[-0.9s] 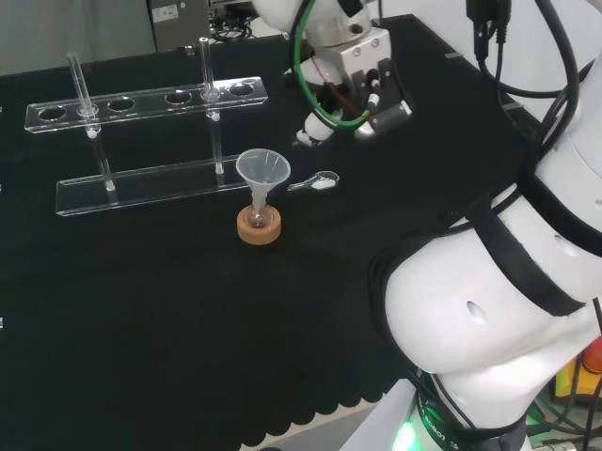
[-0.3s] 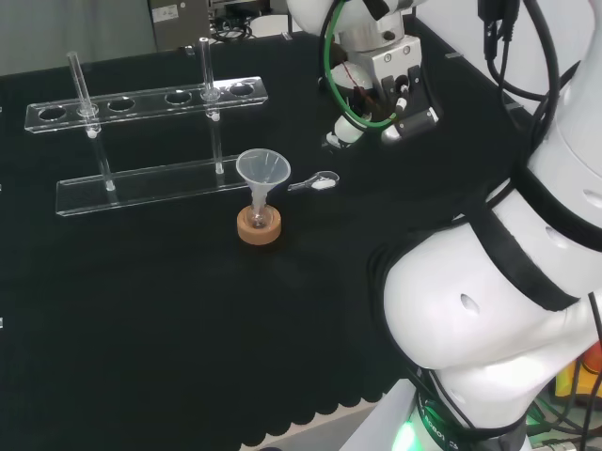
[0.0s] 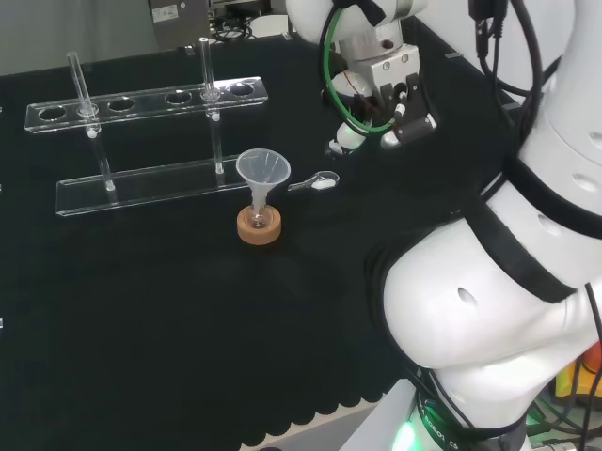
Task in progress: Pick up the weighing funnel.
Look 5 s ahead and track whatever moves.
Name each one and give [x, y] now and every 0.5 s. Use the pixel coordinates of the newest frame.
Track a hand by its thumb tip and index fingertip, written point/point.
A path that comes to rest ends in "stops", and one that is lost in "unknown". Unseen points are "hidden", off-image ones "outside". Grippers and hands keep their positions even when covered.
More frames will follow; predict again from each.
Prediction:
white and black robot hand: [328, 152]/[328, 116] [322, 173]/[322, 139] [320, 179]/[320, 147] [318, 180]/[318, 149] [318, 183]/[318, 152] [319, 188]/[318, 157] [320, 193]/[319, 162] stops

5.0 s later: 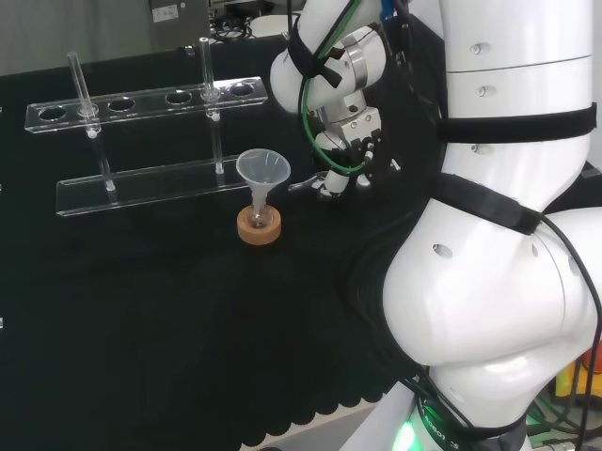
clear glass weighing funnel with white powder: [316, 182] [316, 182] [316, 182] [316, 182] [316, 182] [315, 182] [315, 181] [320, 174] [332, 158] [349, 142] [358, 140]
white and black robot hand: [320, 195]/[318, 166] [321, 195]/[318, 166] [320, 195]/[317, 167] [317, 194]/[315, 168] [317, 193]/[316, 170] [317, 192]/[317, 171] [317, 192]/[318, 173] [322, 185]/[323, 166] [334, 169]/[336, 149] [351, 153]/[353, 133] [361, 152]/[363, 131]

